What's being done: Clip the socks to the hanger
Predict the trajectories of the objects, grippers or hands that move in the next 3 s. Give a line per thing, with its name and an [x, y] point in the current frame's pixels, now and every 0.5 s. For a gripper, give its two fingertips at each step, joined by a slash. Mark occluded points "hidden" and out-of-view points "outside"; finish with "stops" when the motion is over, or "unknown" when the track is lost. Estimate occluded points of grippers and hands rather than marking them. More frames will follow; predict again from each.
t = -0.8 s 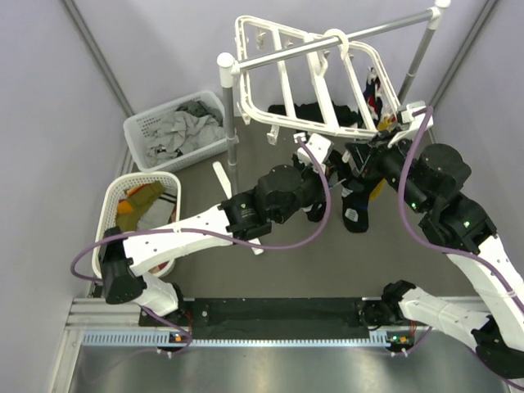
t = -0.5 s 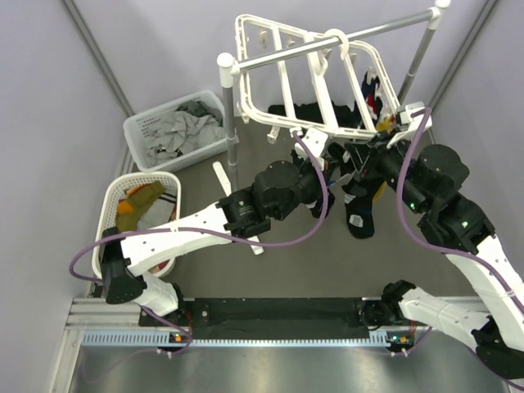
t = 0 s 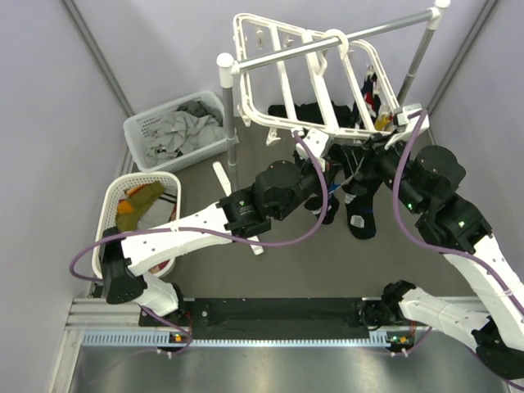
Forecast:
robot's left gripper: [340, 164]/[340, 164] [342, 165]/[343, 166] [336, 160]/[351, 169] [289, 157]/[316, 173] [193, 175]/[227, 181] [187, 197]/[219, 201] unknown
robot's right gripper: [344, 144]/[354, 142] [347, 146]/[372, 140] [362, 146]/[390, 141] [381, 156]/[418, 155] [411, 178]/[447, 185] [427, 198]/[462, 208] unknown

